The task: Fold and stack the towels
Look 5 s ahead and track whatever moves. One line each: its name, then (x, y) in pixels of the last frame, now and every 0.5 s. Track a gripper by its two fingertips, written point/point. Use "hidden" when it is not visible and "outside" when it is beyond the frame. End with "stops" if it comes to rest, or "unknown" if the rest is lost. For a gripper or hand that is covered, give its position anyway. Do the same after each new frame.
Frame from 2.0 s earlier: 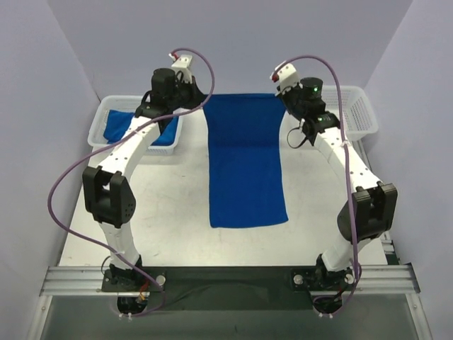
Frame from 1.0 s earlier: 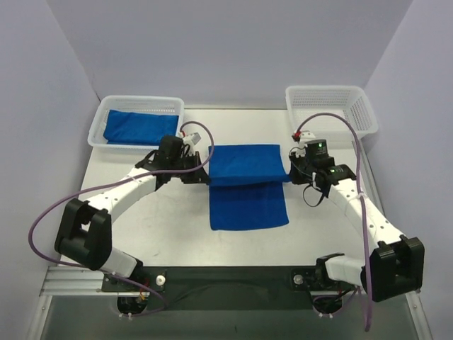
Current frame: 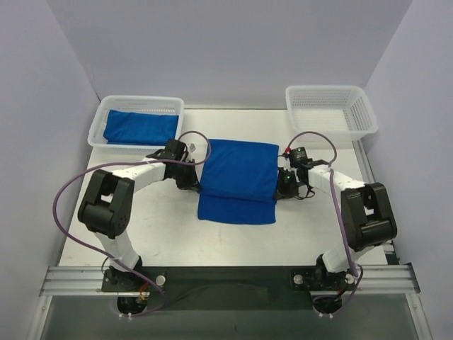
blue towel: (239, 182) (237, 188) (237, 198) (236, 189) (234, 174) (232, 177) (232, 177) (232, 180) stops
robot's left gripper: (200, 189)/(200, 189) (198, 182)/(198, 182) (201, 221)/(201, 221) (202, 209)/(202, 209) (198, 179)/(198, 179) (195, 183)/(195, 183) (193, 154)/(193, 154) (193, 201)/(193, 201) (192, 208)/(195, 208) (187, 207)/(204, 206) (201, 207)/(209, 207)
robot's right gripper: (274, 199)/(274, 199) (278, 184)/(278, 184) (278, 207)/(278, 207) (274, 210)/(274, 210) (269, 183)/(269, 183) (269, 181)/(269, 181) (277, 156)/(277, 156) (271, 195)/(271, 195) (270, 202)/(271, 203) (268, 197)/(274, 197) (261, 197)/(263, 197)

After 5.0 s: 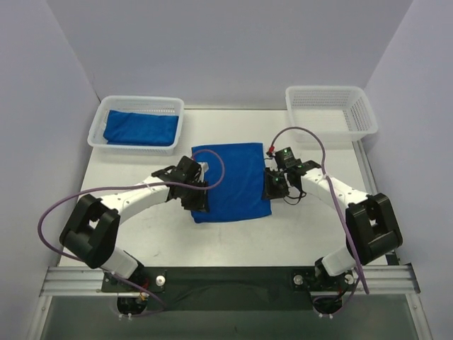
robot's left gripper: (201, 210)/(209, 210) (195, 231)/(203, 231) (182, 218)/(195, 214) (192, 217)/(199, 214) (194, 217)/(197, 216) (197, 212)/(201, 211) (198, 215)/(198, 215) (200, 208)/(200, 208) (199, 210)/(199, 210) (201, 209)/(201, 209) (199, 217)/(199, 217)
robot's right gripper: (262, 199)/(264, 198) (266, 223)/(268, 223) (262, 211)/(269, 211) (264, 216)/(272, 216) (264, 216)/(272, 216) (264, 217)/(272, 217) (264, 218)/(272, 218) (266, 221)/(271, 221) (248, 164)/(253, 163) (245, 158)/(250, 158) (248, 158)/(254, 158)

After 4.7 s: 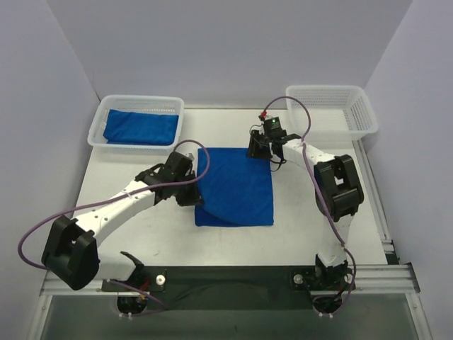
blue towel: (234, 188) (233, 191) (231, 193) (231, 194) (230, 195) (229, 196) stops
robot's left gripper: (203, 203)/(203, 203) (193, 228)/(193, 228) (194, 224)/(194, 224) (194, 224)/(194, 224) (190, 232)/(191, 232) (183, 210)/(195, 206) (189, 195)/(196, 192) (194, 197)/(200, 195) (197, 198)/(198, 198) (192, 197)/(192, 197) (183, 198)/(194, 196)
robot's right gripper: (247, 157)/(252, 157) (247, 158)/(253, 159) (253, 178)/(259, 178) (262, 214)/(265, 214) (268, 230)/(270, 230) (265, 223)/(269, 223) (262, 222)/(265, 222) stops

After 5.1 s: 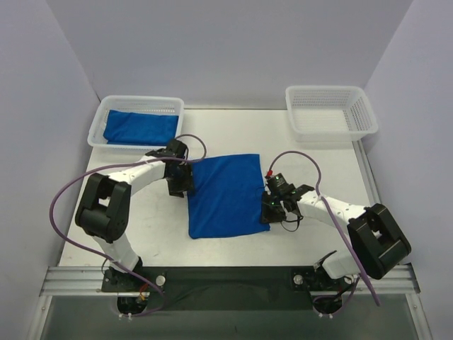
blue towel: (226, 197) (226, 197) (226, 197) (226, 197) (225, 197) (225, 197) (227, 200) (228, 206) (226, 212) stops
robot's left gripper: (182, 196)/(195, 193) (188, 166)/(197, 164) (188, 170)/(196, 168) (190, 171)/(192, 170) (186, 171)/(187, 171) (180, 167)/(185, 166) (173, 172)/(189, 170) (189, 227)/(197, 227) (184, 243)/(197, 244) (166, 197)/(188, 193) (172, 180)/(191, 178)
robot's right gripper: (260, 223)/(262, 223) (260, 223)/(262, 223) (260, 223)/(262, 223) (260, 223)/(262, 223) (260, 223)/(262, 223) (260, 223)/(262, 223) (261, 224)/(264, 224) (262, 225)/(265, 225) (270, 240)/(273, 240) (268, 202)/(280, 203) (255, 169)/(268, 169)

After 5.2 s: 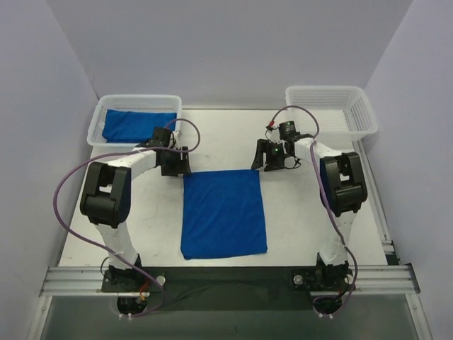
blue towel: (224, 215) (224, 215) (224, 215) (224, 215) (224, 215) (224, 214) (230, 206) (233, 201) (233, 205) (233, 213) (233, 217)
robot's left gripper: (177, 175)/(191, 173) (180, 174)/(190, 172) (181, 173)/(191, 172) (182, 174)/(193, 172) (182, 175)/(189, 174) (183, 175)/(184, 175) (184, 171)/(185, 171) (187, 164)/(188, 164) (187, 191)/(188, 191) (191, 217)/(192, 217) (190, 230)/(191, 230)
robot's right gripper: (252, 169)/(262, 169) (251, 170)/(256, 170) (254, 171)/(255, 171) (254, 173)/(254, 173) (254, 173)/(254, 173) (255, 172)/(255, 172) (260, 159)/(260, 159) (266, 151)/(266, 151) (271, 185)/(271, 185) (272, 201)/(272, 201) (272, 211)/(272, 211)

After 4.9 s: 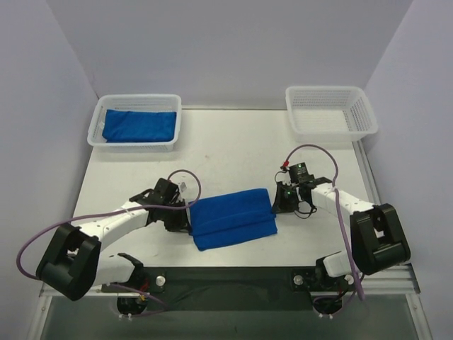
blue towel: (233, 219) (233, 210) (231, 198) (231, 200) stops
robot's left gripper: (190, 230)/(191, 230) (193, 213)/(194, 213) (189, 192)/(190, 192) (188, 202)/(189, 202) (188, 218)/(191, 218) (181, 220)/(197, 217) (202, 210)/(208, 210) (195, 228)/(202, 227) (189, 196)/(203, 194) (194, 190)/(201, 188) (187, 183)/(202, 180)
robot's right gripper: (272, 212)/(272, 212) (268, 205)/(268, 205) (268, 192)/(268, 192) (271, 193)/(271, 193) (269, 204)/(272, 204) (266, 207)/(274, 208) (261, 206)/(265, 206) (265, 217)/(269, 218) (263, 186)/(268, 187) (259, 180)/(263, 182) (267, 176)/(271, 178)

